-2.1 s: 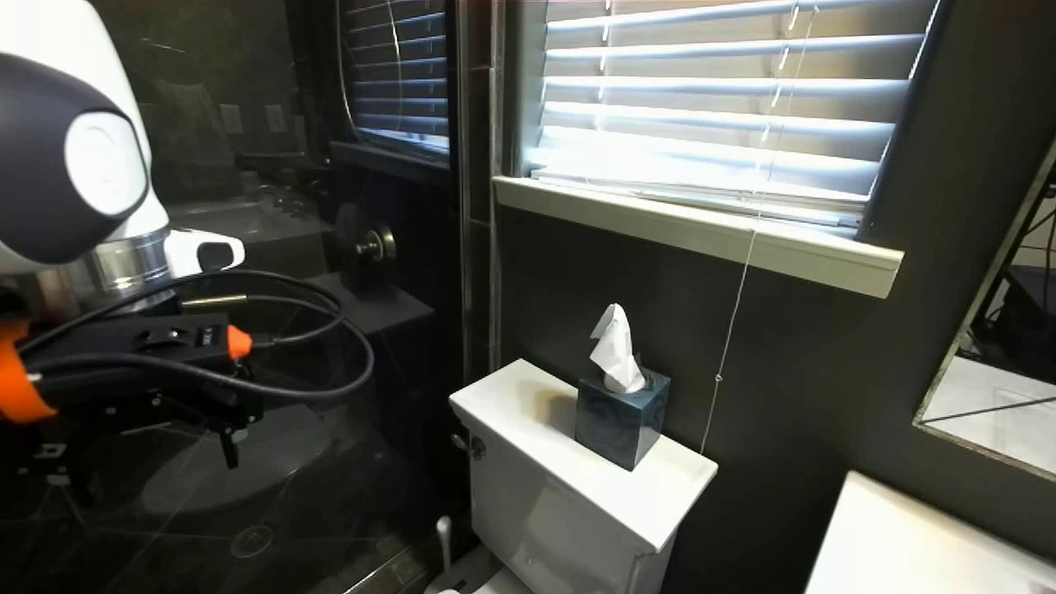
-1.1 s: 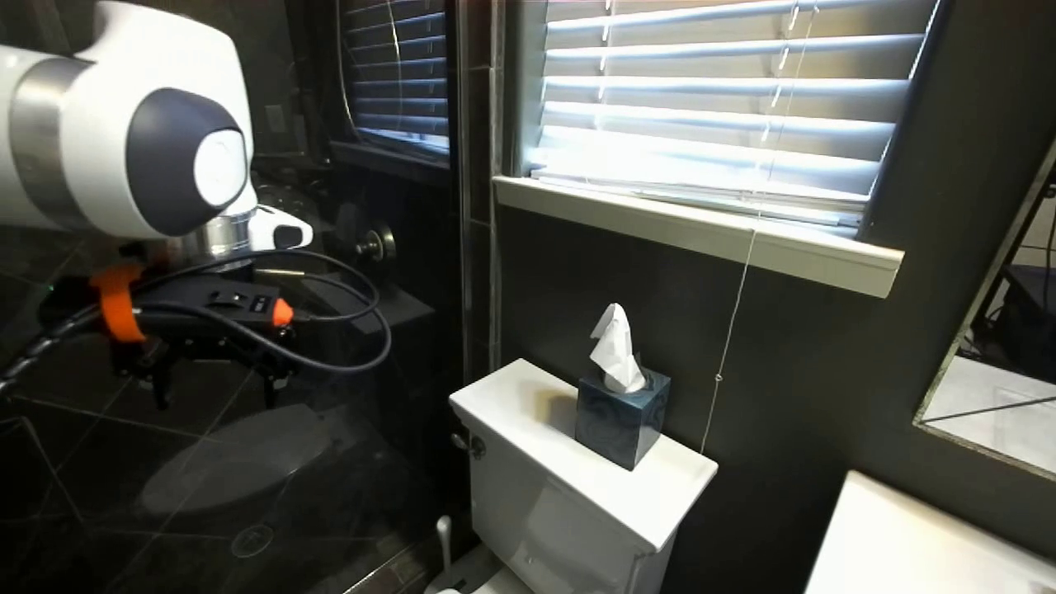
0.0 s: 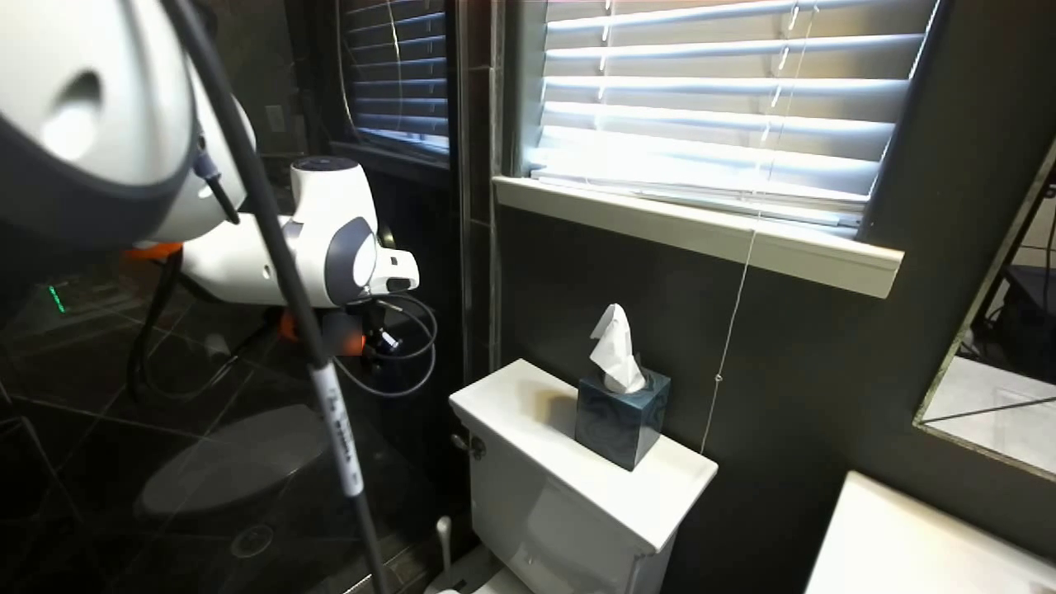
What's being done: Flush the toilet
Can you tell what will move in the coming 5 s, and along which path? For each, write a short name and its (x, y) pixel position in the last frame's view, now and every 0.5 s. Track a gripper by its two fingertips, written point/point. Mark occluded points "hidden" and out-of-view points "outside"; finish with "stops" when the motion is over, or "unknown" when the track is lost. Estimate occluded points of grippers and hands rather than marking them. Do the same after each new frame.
gripper: (383, 371)/(376, 368) (412, 379)/(412, 379) (413, 382)/(413, 382) (428, 408)/(427, 407) (450, 418)/(450, 418) (463, 427)/(462, 427) (467, 433)/(467, 433) (465, 436)/(464, 436) stops

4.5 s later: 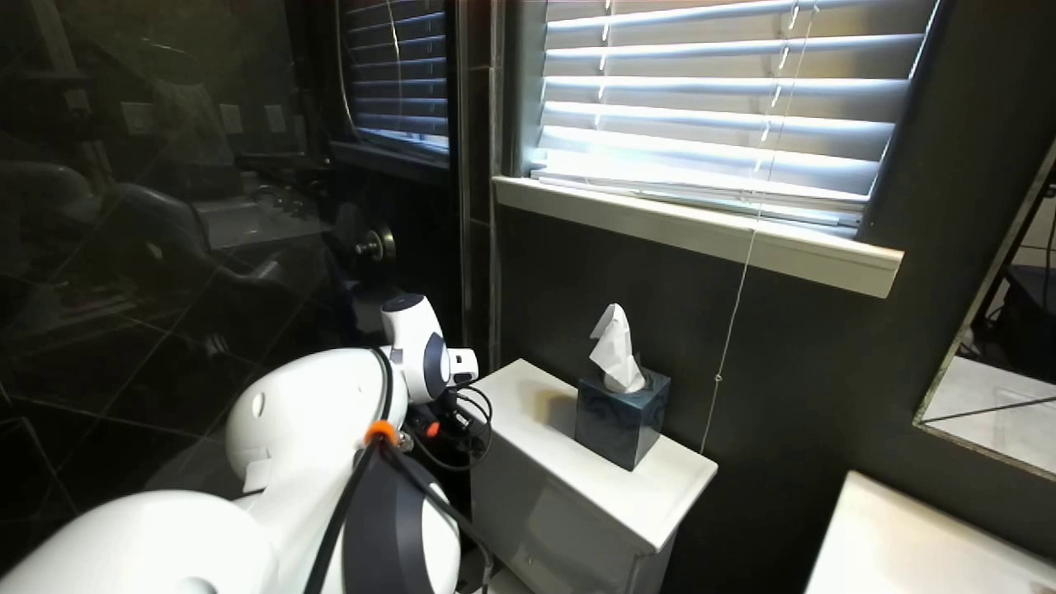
gripper: (461, 439)/(460, 439) (461, 441)/(461, 440) (461, 440)/(460, 440) (460, 437)/(460, 437) (461, 444)/(460, 444) (462, 447)/(461, 447) (462, 447)/(461, 447) (460, 447)/(460, 447) (448, 442)/(448, 442) (433, 464)/(433, 464) (426, 489)/(419, 489)

